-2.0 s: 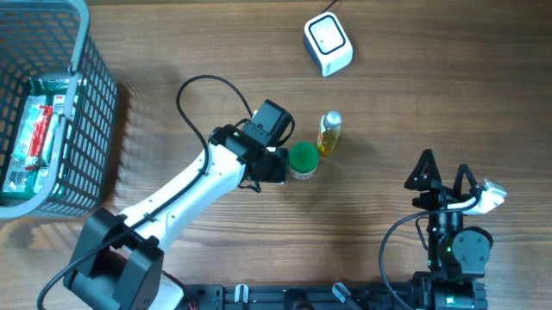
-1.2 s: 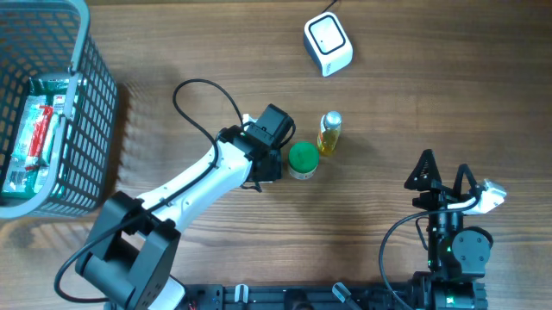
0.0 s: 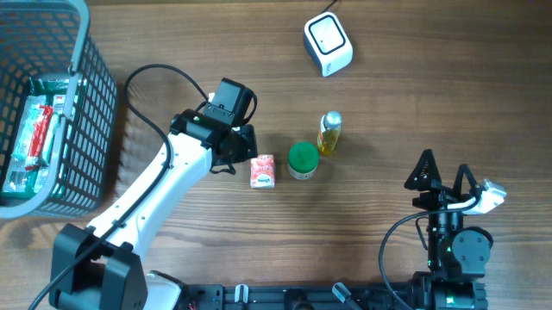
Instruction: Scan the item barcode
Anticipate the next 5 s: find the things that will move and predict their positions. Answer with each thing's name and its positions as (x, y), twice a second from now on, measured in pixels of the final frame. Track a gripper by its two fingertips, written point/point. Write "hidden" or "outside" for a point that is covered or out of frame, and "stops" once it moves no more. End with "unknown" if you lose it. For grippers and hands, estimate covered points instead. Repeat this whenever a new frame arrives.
robot's left gripper: (241, 150)/(241, 150) (240, 162)/(241, 162) (241, 166)/(241, 166) (241, 165)/(241, 165) (242, 163)/(242, 163) (241, 165)/(241, 165) outside outside/(8, 18) (3, 118)/(47, 97) (24, 127)/(67, 117) (32, 130)/(74, 129)

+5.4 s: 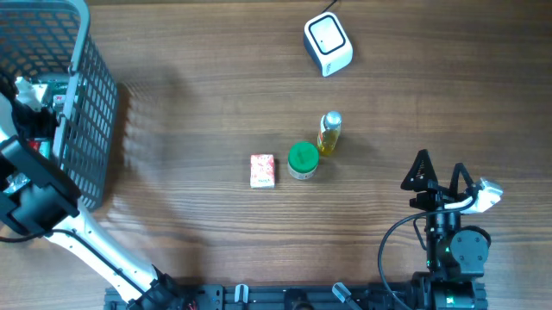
green and white packet: (38, 136) (37, 133) (22, 106) (85, 90) (173, 112) (220, 146) (221, 156) stops
robot's left gripper: (35, 138)/(72, 137) (57, 131)/(58, 131) outside/(1, 76) (36, 14)/(39, 13) (192, 85)/(194, 85) (220, 138)/(222, 138) (222, 149)/(232, 150) (212, 149)/(241, 151) (168, 102)/(213, 97) (135, 107)/(179, 93) (135, 107)/(179, 93)

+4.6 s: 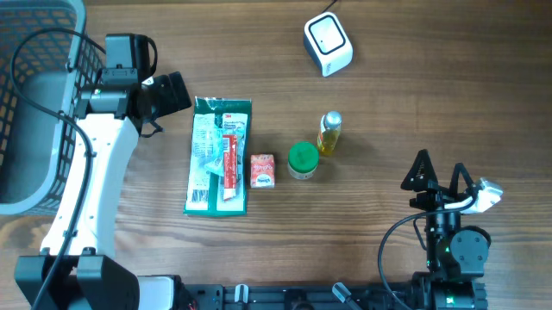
robot's right gripper: (423, 152)/(456, 164) (424, 151)/(441, 165) (393, 159)/(415, 166) (395, 117)/(431, 131) (349, 142)/(382, 145) (309, 155)/(350, 149) (312, 158)/(315, 158) (303, 161)/(335, 155) (328, 122)/(368, 120) (314, 117)/(353, 114) (315, 121)/(351, 120)

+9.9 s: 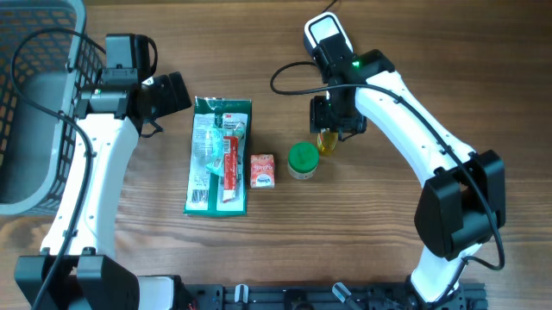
yellow bottle with silver cap: (329, 133) (329, 133) (339, 122) (330, 127) (309, 141) (304, 158) (308, 152) (313, 144) (351, 87) (357, 45) (344, 21)
robot's right gripper: (317, 128)/(343, 129) (320, 129)/(341, 130) (325, 127)/(343, 128) (345, 116)/(358, 117) (330, 134)/(335, 132) (325, 148)/(327, 147) (325, 148)/(327, 148) (328, 133)/(337, 134) (377, 74)/(397, 73) (334, 33)/(353, 28) (323, 25)/(337, 16)

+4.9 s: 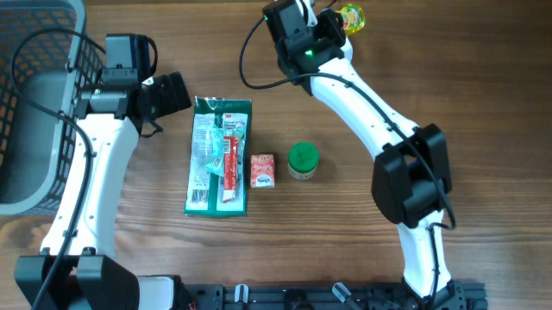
yellow bottle with silver cap: (345, 21) (339, 22) (352, 18) (365, 15) (395, 56) (429, 108) (447, 136) (445, 137) (443, 136) (447, 134) (450, 133)
robot's right gripper: (325, 27)/(339, 18) (319, 28)/(332, 20) (317, 32)/(330, 24) (332, 22)/(347, 14) (426, 61)/(449, 61) (451, 112)/(469, 118) (444, 118)/(461, 125) (439, 119)/(464, 130) (433, 112)/(476, 132) (393, 85)/(433, 98) (307, 126)/(348, 121)

